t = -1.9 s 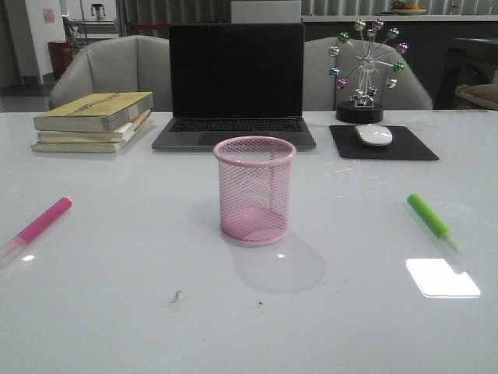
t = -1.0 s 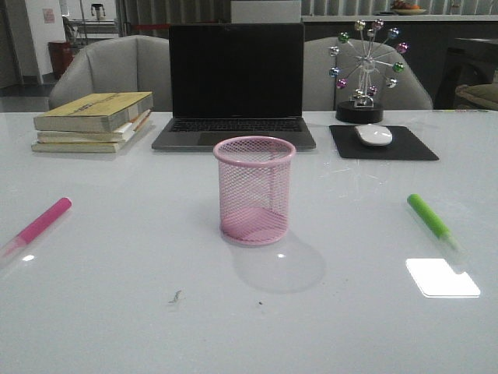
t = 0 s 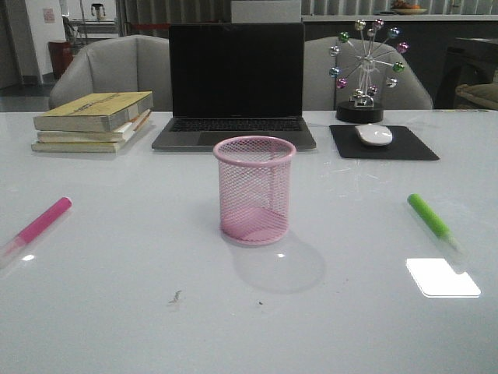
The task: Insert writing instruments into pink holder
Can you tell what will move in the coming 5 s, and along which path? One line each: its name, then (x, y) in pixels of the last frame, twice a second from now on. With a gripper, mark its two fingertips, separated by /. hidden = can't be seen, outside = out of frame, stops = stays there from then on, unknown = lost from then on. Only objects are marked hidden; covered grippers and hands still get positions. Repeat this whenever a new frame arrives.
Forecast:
green highlighter pen: (437, 229) (437, 229) (437, 229) (437, 229) (437, 229) (437, 229) (441, 229) (449, 202) (441, 136) (349, 135) (255, 135)
robot's right gripper: outside outside outside outside (436, 139)/(487, 139) (415, 192)/(461, 194) (413, 221)/(457, 222) (431, 222)/(453, 221) (418, 135)/(440, 135) (294, 23)/(315, 25) (241, 125)/(261, 123)

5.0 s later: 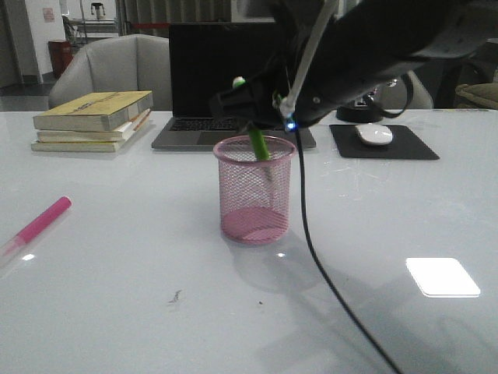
green highlighter pen: (255, 135) (253, 152) (251, 169) (250, 176) stops
pink highlighter pen: (33, 230) (33, 230) (33, 230) (33, 230) (33, 230) (33, 230) (33, 230) (33, 230) (34, 230) (47, 228) (123, 164)
robot's left gripper: outside outside outside outside outside outside/(14, 68) (10, 172)/(43, 172) (33, 217)/(64, 217) (36, 228)/(67, 228) (60, 224)/(76, 224) (150, 71)/(164, 70)
robot's right gripper: (241, 125)/(261, 123) (239, 133)/(265, 130) (317, 56)/(350, 55) outside outside outside outside outside outside outside outside

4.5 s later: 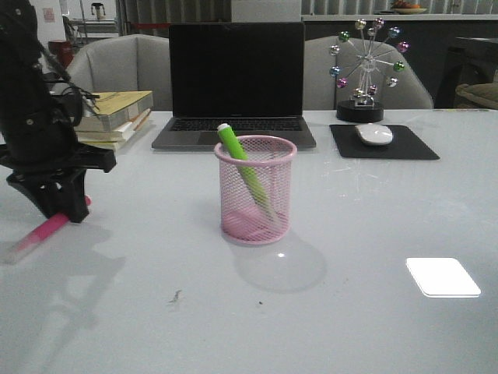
green highlighter pen: (250, 176) (250, 176) (250, 176) (250, 176) (243, 171) (238, 169) stops
pink highlighter pen: (48, 228) (130, 158) (211, 88) (252, 95) (256, 153) (255, 175) stops
robot's left gripper: (66, 222)/(81, 222) (159, 58)/(173, 57) (249, 3)/outside (261, 74)/(278, 71) (257, 83)/(289, 79) outside outside outside outside stops

